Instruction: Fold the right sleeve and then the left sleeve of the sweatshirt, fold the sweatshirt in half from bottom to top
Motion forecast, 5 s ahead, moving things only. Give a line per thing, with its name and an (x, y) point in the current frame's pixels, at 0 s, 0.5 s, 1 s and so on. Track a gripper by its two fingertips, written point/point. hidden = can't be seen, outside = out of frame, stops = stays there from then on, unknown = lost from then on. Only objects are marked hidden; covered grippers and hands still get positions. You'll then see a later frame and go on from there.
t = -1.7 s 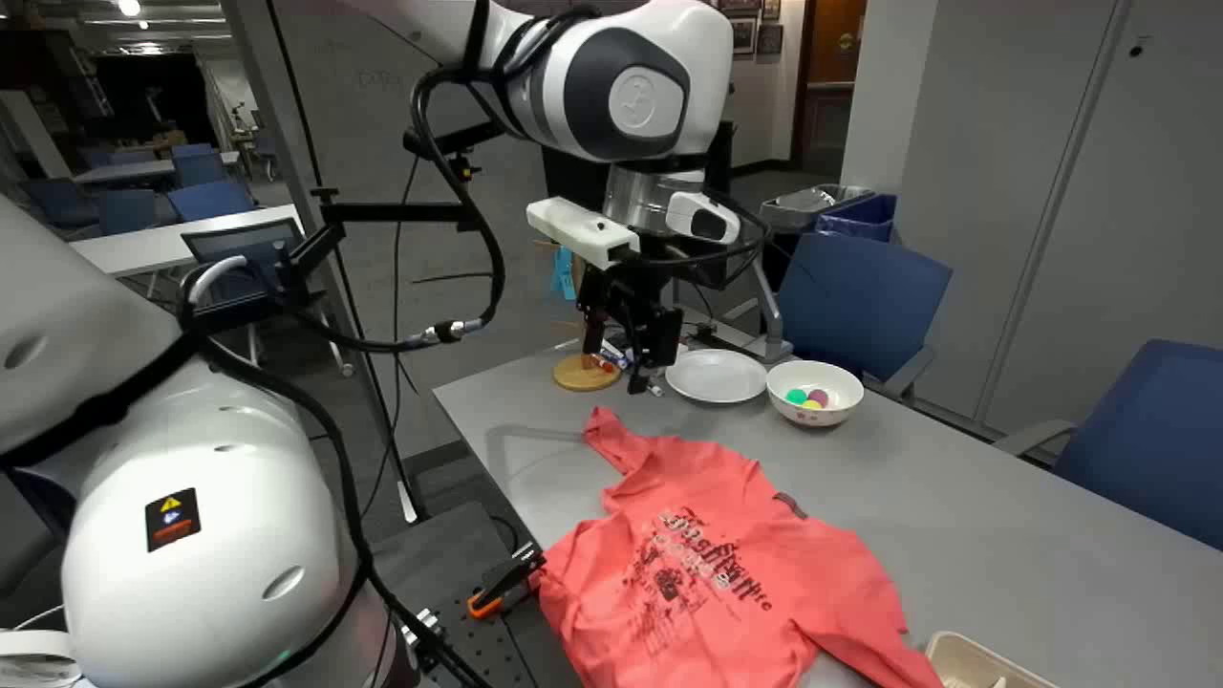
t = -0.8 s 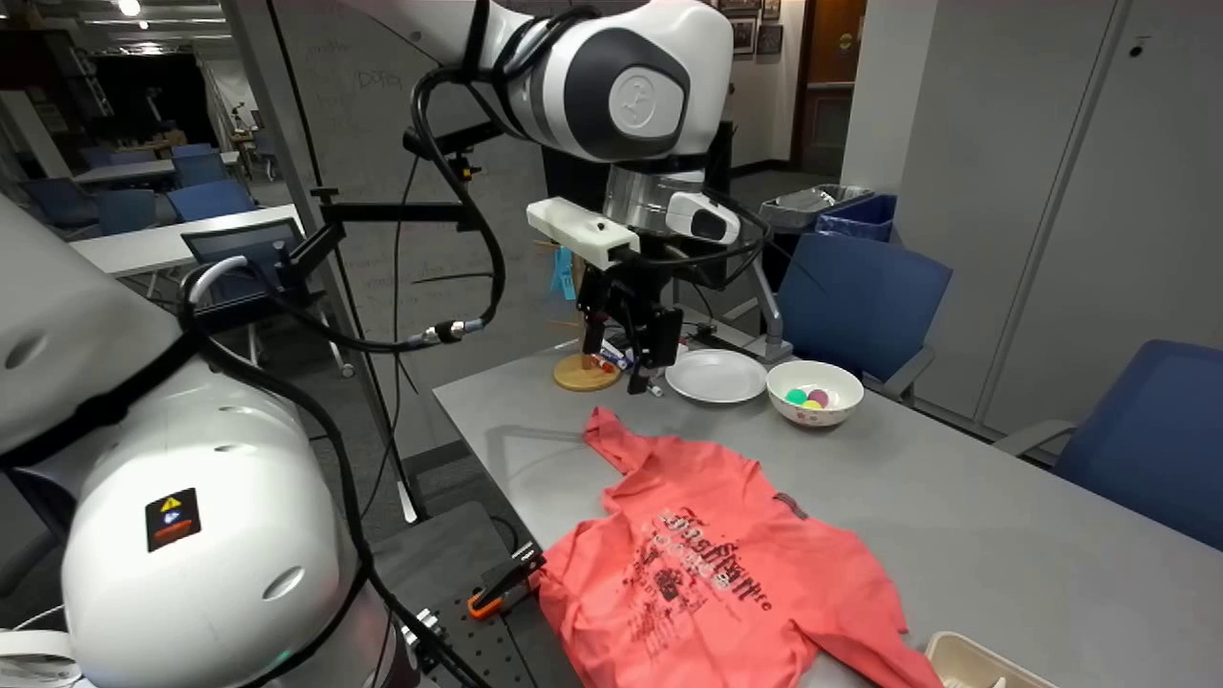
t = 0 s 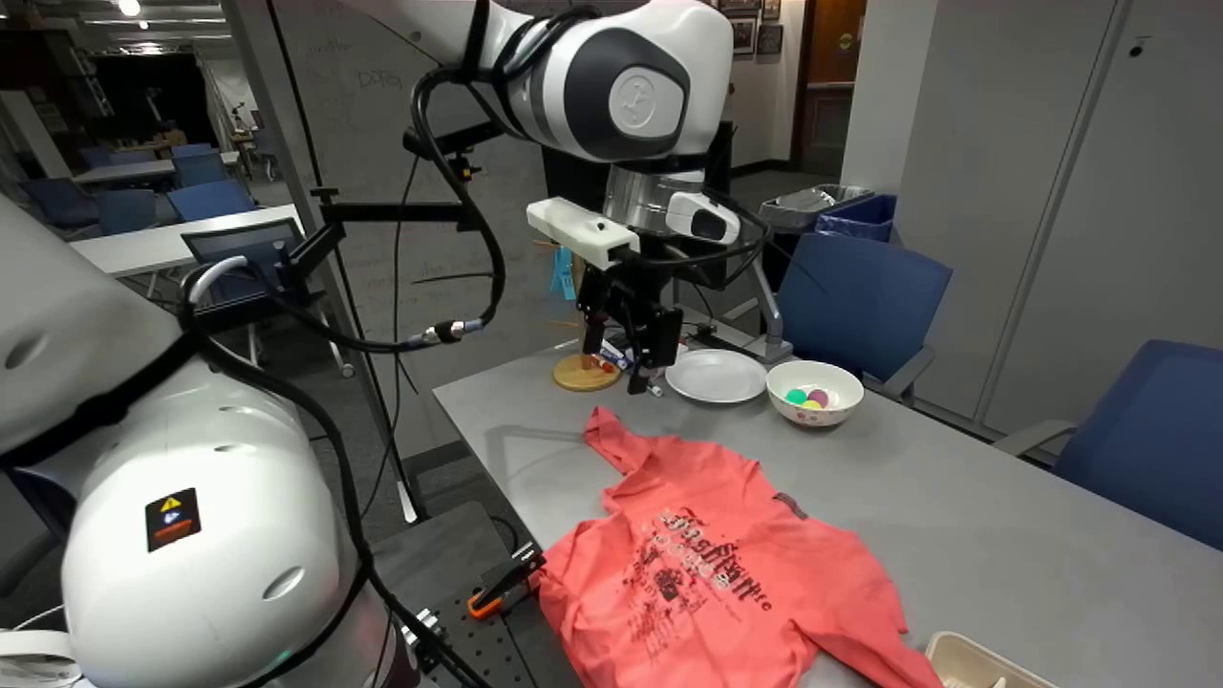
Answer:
gripper: (638, 391)/(596, 355) (638, 391)/(596, 355) (650, 393)/(609, 355) (733, 409)/(696, 361) (764, 412)/(730, 362) (779, 422)/(749, 369) (894, 516)/(872, 434) (952, 554)/(932, 460) (974, 584)/(954, 491) outside/(1052, 587) outside/(1079, 626)

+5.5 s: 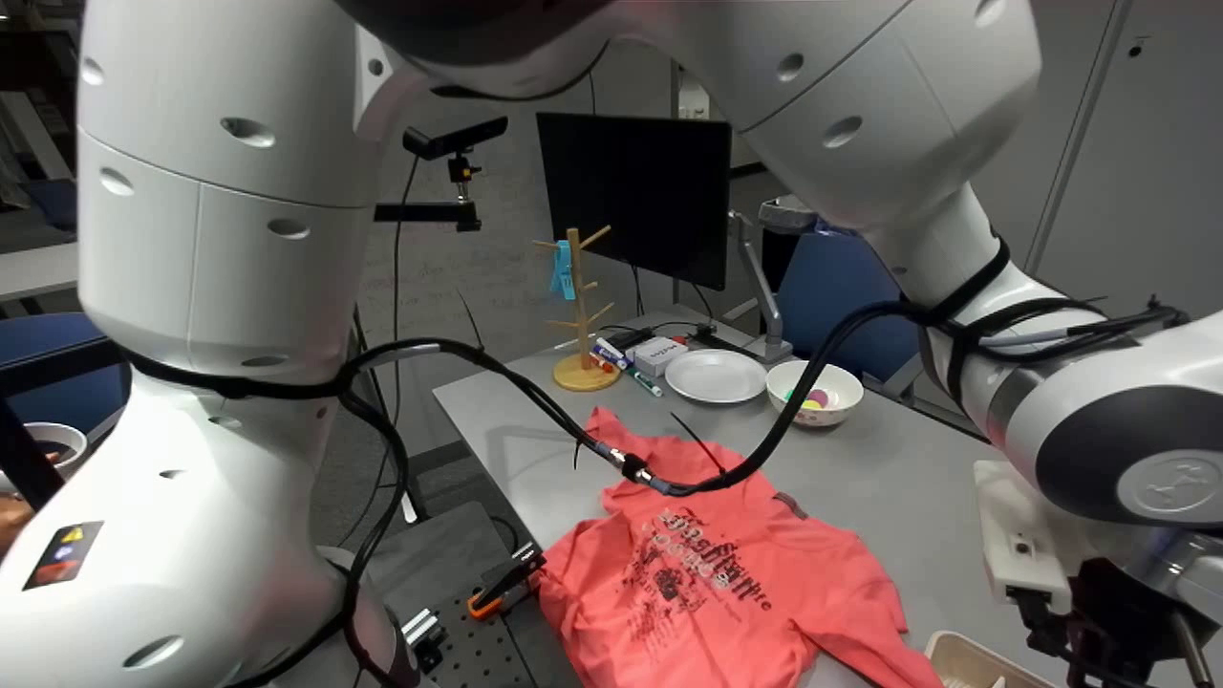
gripper: outside/(1050, 661) outside outside outside outside outside (917, 612)/(915, 609) (885, 570)/(883, 567) (809, 535)/(806, 533) (771, 520)/(769, 518) (757, 496)/(755, 495)

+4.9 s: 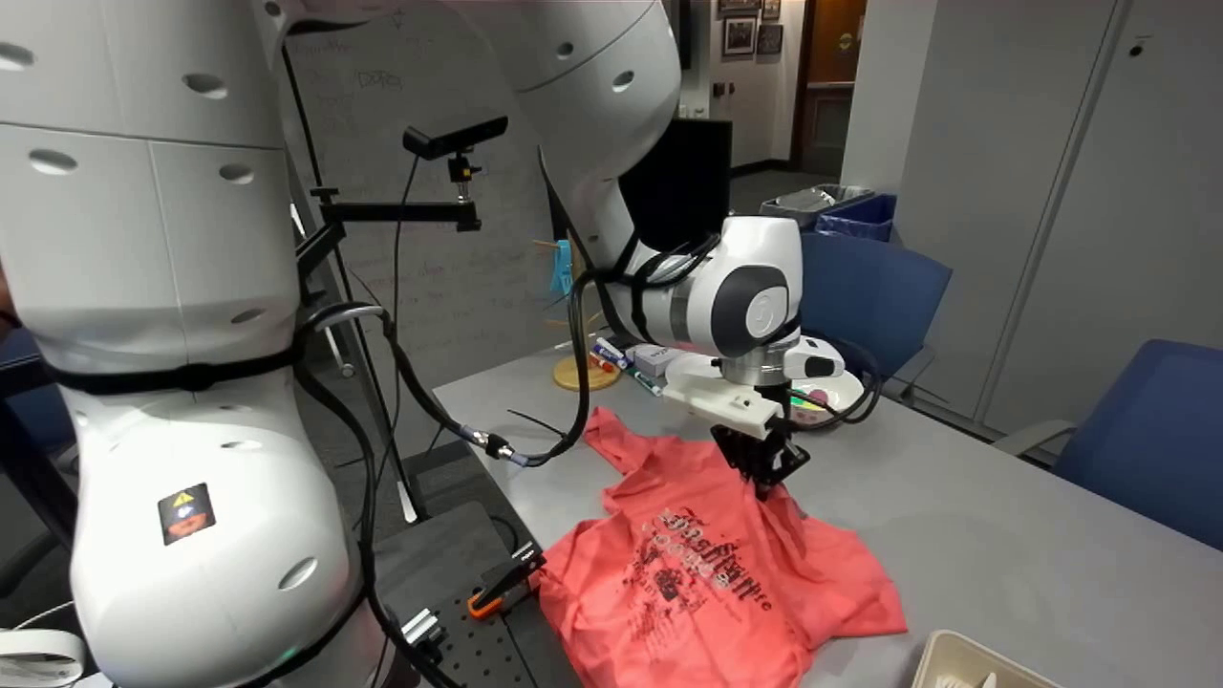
gripper: (759, 502)/(756, 501) (756, 493)/(754, 492) (742, 484)/(739, 483) (725, 475)/(719, 472) (742, 478)/(704, 462) (752, 476)/(699, 453) (751, 477)/(699, 453) (720, 446)/(666, 432) (677, 413)/(625, 410) (674, 415)/(623, 414) (661, 413)/(612, 419)

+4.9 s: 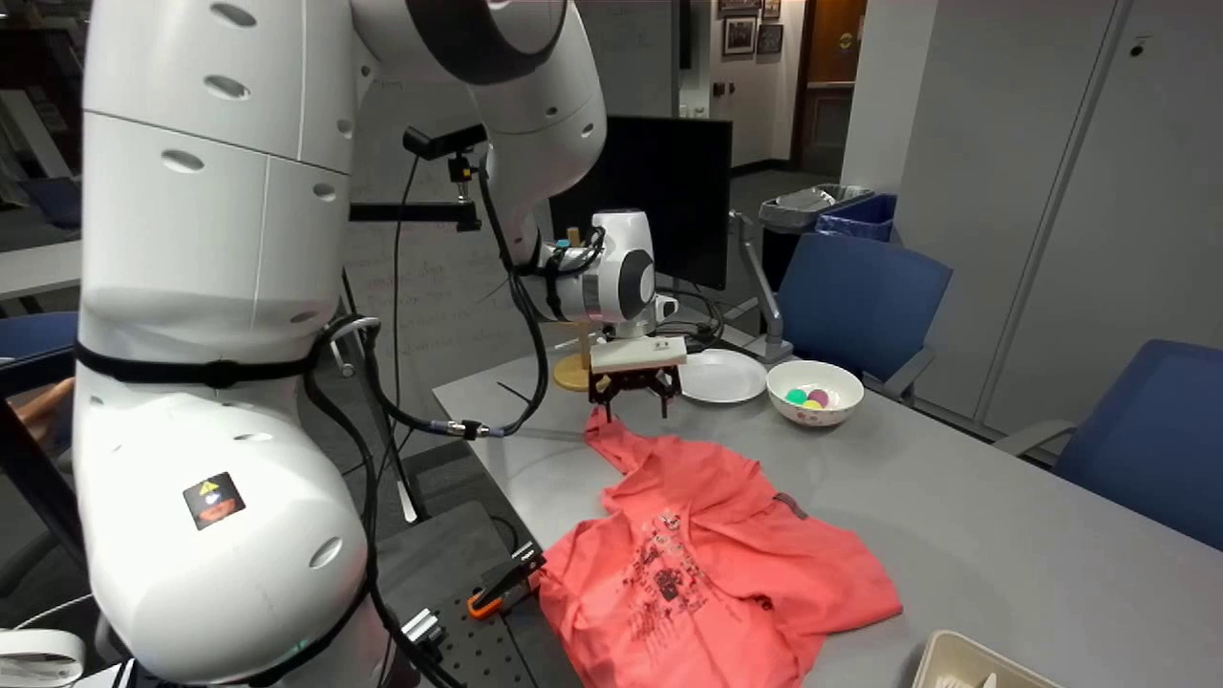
gripper: (663, 414)/(613, 419) (660, 413)/(613, 419) (656, 430)/(611, 435) (647, 442)/(625, 444) (639, 439)/(638, 439) (657, 421)/(655, 421) (733, 420)/(731, 420) (799, 440)/(797, 441) (807, 462)/(784, 466) (771, 458)/(713, 464) (700, 468)/(642, 461)

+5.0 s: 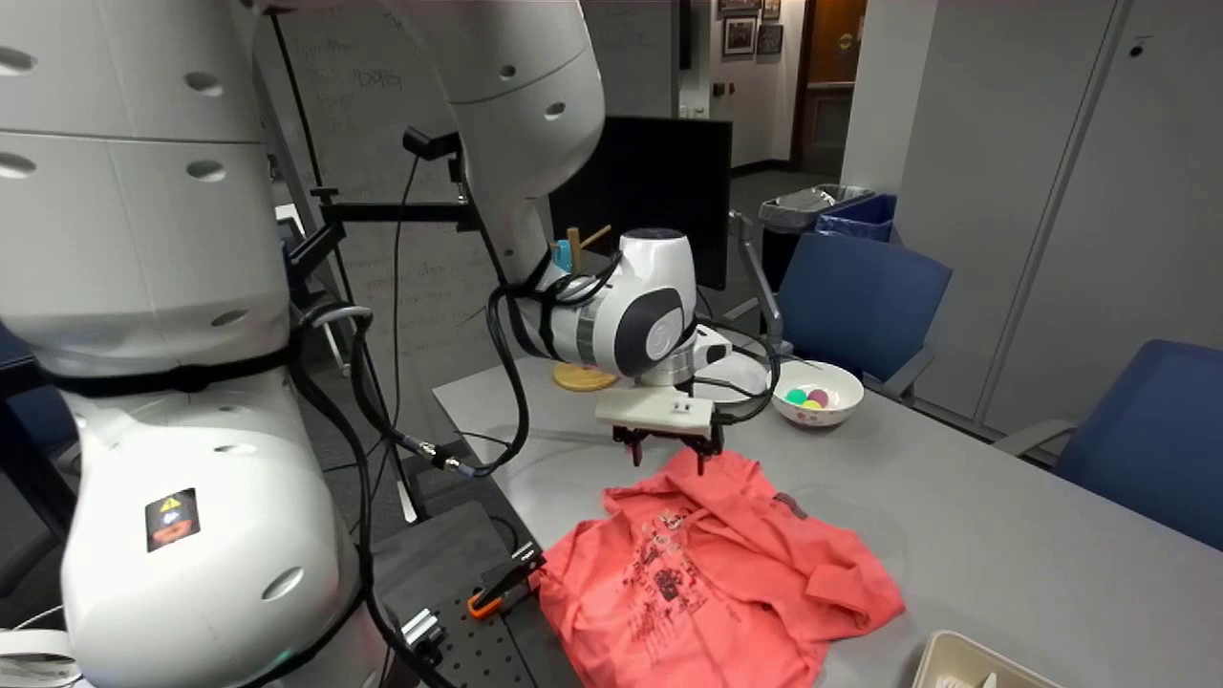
coral red printed sweatshirt: (709, 575) (709, 575) (709, 575) (709, 575) (709, 575) (711, 575) (715, 569) (719, 562) (723, 555) stops
gripper: (700, 468)/(642, 461) (687, 472)/(635, 454) (703, 482)/(652, 461) (728, 506)/(683, 481) (722, 535)/(682, 508) (730, 553)/(691, 523) (753, 539)/(712, 511) (777, 515)/(735, 489) (792, 502)/(750, 478) (802, 499)/(758, 478) (779, 517)/(736, 496)

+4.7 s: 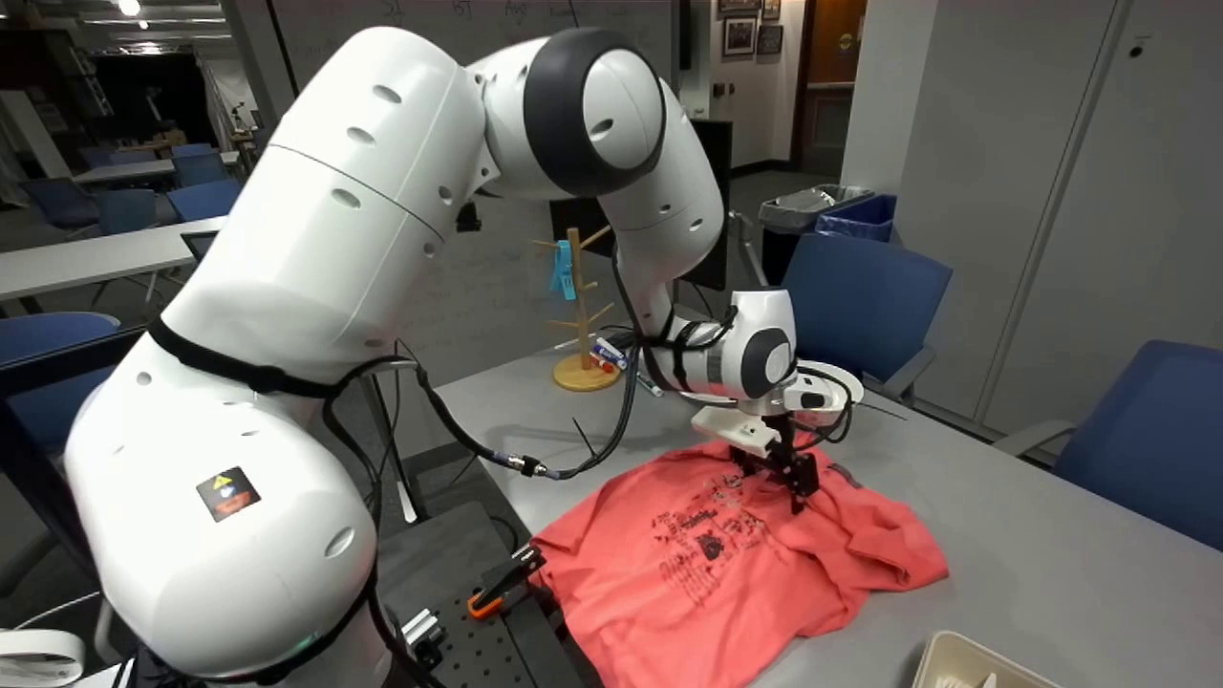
coral red printed sweatshirt: (726, 552) (726, 552) (726, 552) (726, 552) (726, 552) (726, 552) (726, 552) (726, 551) (738, 549) (759, 538) (781, 517)
gripper: (797, 509)/(753, 488) (750, 523)/(707, 501) (693, 535)/(650, 514) (664, 533)/(615, 517) (640, 521)/(589, 509) (614, 526)/(564, 514) (602, 541)/(563, 530) (588, 541)/(579, 538) (625, 535)/(617, 534) (703, 465)/(695, 467) (752, 398)/(745, 401)

